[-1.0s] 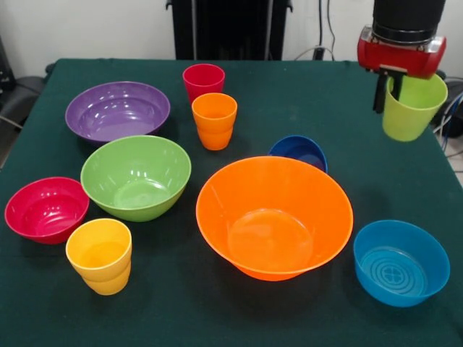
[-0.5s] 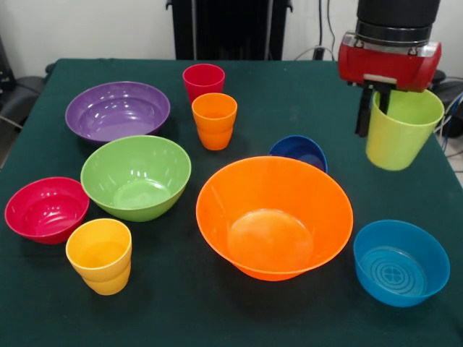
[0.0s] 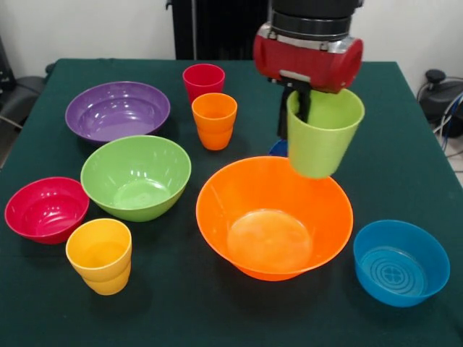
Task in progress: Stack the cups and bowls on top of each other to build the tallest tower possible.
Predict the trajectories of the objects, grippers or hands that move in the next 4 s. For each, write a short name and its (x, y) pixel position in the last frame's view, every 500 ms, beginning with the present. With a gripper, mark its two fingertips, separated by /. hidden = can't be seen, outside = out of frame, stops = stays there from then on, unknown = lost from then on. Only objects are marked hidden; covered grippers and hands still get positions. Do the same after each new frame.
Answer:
light green cup: (324, 132) (293, 139) (284, 153) (274, 156) (273, 154) (278, 155) (289, 162) (286, 170) (280, 170)
large orange bowl: (275, 218) (275, 218) (275, 218) (275, 218) (275, 218) (275, 218) (275, 216) (274, 210) (276, 207)
small dark blue bowl: (297, 161) (297, 161) (297, 161) (297, 161) (297, 161) (297, 161) (300, 161) (307, 162) (310, 160)
robot gripper: (282, 138)/(302, 123) (254, 144)/(272, 133) (247, 159)/(264, 147) (238, 161)/(255, 149) (238, 159)/(255, 147) (244, 159)/(260, 147) (258, 167)/(275, 155) (256, 175)/(272, 161) (250, 175)/(266, 160)

